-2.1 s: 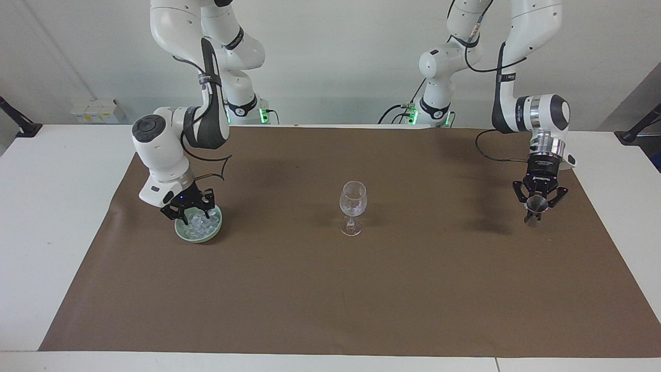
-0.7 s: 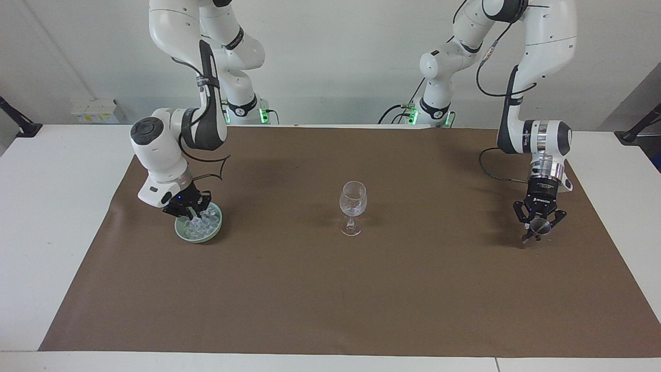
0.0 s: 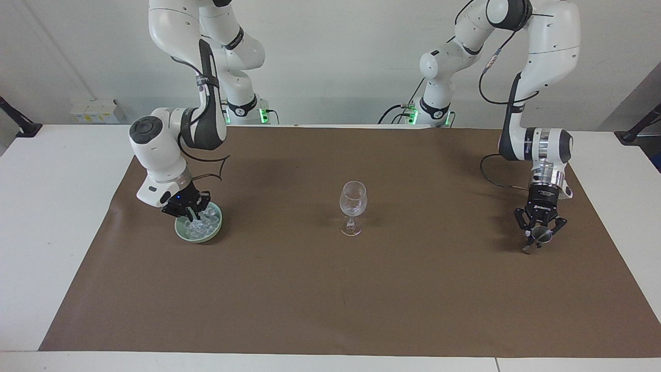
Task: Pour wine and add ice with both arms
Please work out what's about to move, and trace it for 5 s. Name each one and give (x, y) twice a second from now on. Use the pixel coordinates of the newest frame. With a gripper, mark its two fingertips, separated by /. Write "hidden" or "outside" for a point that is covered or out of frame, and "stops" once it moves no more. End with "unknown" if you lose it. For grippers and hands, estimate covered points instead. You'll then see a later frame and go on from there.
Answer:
clear ice cube: (194, 221) (194, 221) (194, 221) (194, 221) (194, 221) (191, 216) (200, 197) (221, 179) (257, 168) (294, 162) (325, 163)
robot's left gripper: (540, 247)/(533, 245) (541, 249)/(533, 247) (540, 250)/(533, 248) (541, 249)/(534, 247) (541, 249)/(534, 247) (543, 250)/(535, 248) (545, 250)/(538, 248) (547, 251)/(535, 248) (549, 251)/(534, 247) (555, 252)/(532, 246) (561, 251)/(529, 243)
robot's right gripper: (193, 220)/(198, 218) (180, 222)/(203, 217) (183, 224)/(205, 221) (188, 225)/(202, 223) (191, 225)/(199, 224) (187, 218)/(196, 217) (196, 200)/(205, 200) (212, 176)/(221, 177) (255, 166)/(264, 167) (291, 160)/(300, 161) (323, 162)/(331, 163)

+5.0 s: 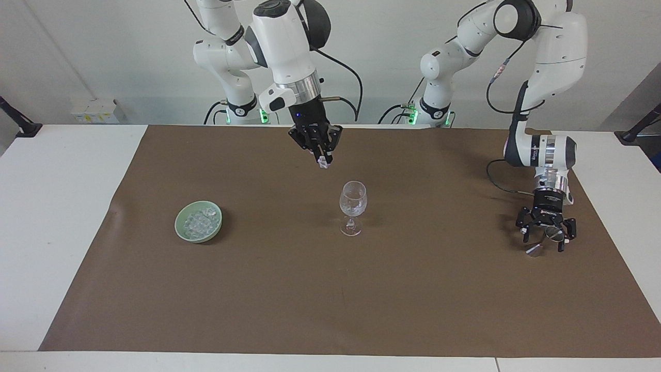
clear ice cube: (323, 162) (346, 176) (352, 181) (355, 185) (356, 189) (353, 205) stops
robot's left gripper: (560, 251)/(530, 243) (566, 251)/(533, 242) (572, 247)/(538, 239) (575, 241)/(539, 233) (577, 233)/(538, 226) (566, 224)/(526, 214) (546, 216)/(519, 206) (520, 201)/(522, 190) (509, 168)/(533, 158) (510, 149)/(541, 140) (511, 143)/(544, 135)
robot's right gripper: (321, 162)/(329, 162) (344, 175)/(352, 175) (351, 181)/(359, 180) (353, 185)/(361, 185) (354, 186)/(362, 186) (348, 186)/(367, 184) (335, 184)/(367, 181) (289, 177)/(322, 178) (231, 170)/(265, 175) (194, 161)/(228, 167) (157, 148)/(192, 155)

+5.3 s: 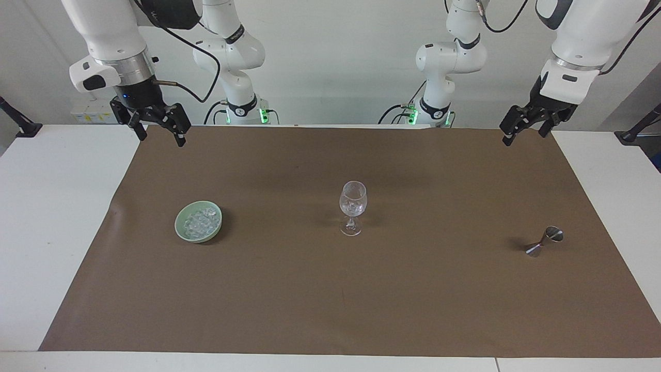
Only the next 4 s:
robot's left gripper: (509, 143)/(542, 135) (505, 141)/(539, 134) (503, 140)/(536, 133) (499, 131)/(533, 124) (496, 128)/(530, 122) (490, 126)/(523, 121) (491, 126)/(524, 121) (504, 125)/(541, 125) (504, 124)/(541, 125)
robot's right gripper: (145, 138)/(181, 144) (146, 127)/(182, 132) (144, 123)/(180, 127) (145, 119)/(181, 123) (146, 119)/(182, 123) stops

